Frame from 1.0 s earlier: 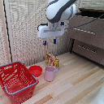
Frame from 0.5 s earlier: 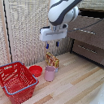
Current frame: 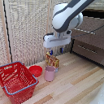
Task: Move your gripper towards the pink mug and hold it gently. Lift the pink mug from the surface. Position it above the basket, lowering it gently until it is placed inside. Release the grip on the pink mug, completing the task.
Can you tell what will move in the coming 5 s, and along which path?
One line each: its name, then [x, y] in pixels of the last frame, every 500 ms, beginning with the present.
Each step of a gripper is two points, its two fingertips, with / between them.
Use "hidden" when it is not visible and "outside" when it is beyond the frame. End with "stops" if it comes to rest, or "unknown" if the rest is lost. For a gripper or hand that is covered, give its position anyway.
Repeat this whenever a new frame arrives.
pink mug: [50, 74] [49, 74] [49, 75] [49, 76] [48, 76] [49, 76] [51, 73] [52, 64] [49, 56] [41, 50] [30, 45]
gripper: [61, 52]/[53, 53] [63, 59]/[54, 61] [61, 67]/[53, 69] [60, 74]/[50, 76] [58, 74]/[50, 76] [55, 75]/[53, 75] [56, 72]/[56, 72] [60, 61]/[60, 61] [56, 54]/[56, 54] [47, 48]/[46, 48] [36, 43]/[35, 43]

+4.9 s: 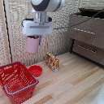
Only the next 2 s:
pink mug: [33, 45] [20, 49] [18, 60] [17, 73] [17, 85]
gripper: [38, 44]/[38, 44] [25, 46]/[25, 46] [19, 61]/[19, 61] [19, 70]/[18, 71] [19, 77]/[17, 78]

